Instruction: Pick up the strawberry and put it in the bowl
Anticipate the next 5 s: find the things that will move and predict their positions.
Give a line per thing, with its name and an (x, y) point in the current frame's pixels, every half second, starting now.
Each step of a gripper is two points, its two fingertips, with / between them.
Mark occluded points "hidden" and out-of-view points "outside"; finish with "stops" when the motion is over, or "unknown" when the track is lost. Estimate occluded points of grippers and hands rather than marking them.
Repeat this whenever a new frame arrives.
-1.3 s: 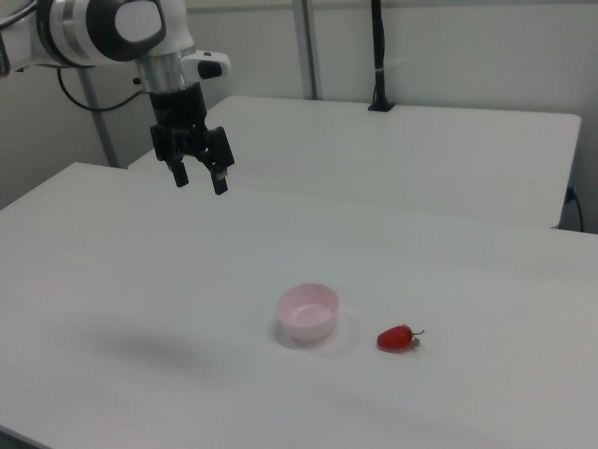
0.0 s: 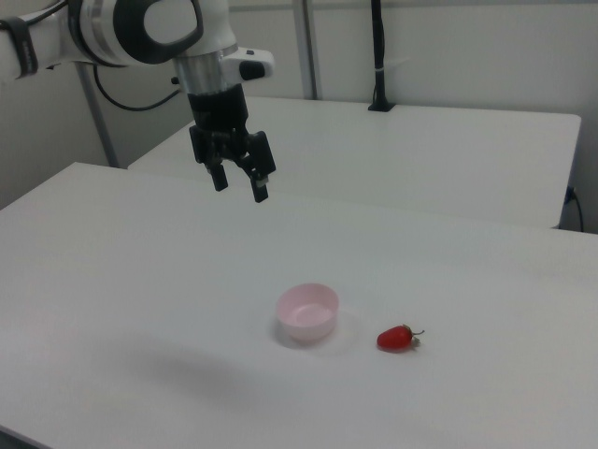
red strawberry: (397, 339) (397, 339) (397, 339) (397, 339) (397, 339) (397, 339) (398, 331) (392, 322) (357, 321) (321, 320) (305, 319)
gripper: (262, 200)/(225, 190) (314, 228)/(278, 214) (356, 269)/(320, 251) (371, 308)/(337, 288) (391, 332)/(366, 308) (404, 348)/(392, 323) (404, 353)/(398, 337) (404, 325)/(393, 312) (341, 292)/(326, 283) (322, 294)/(295, 278) (263, 220)/(230, 209)

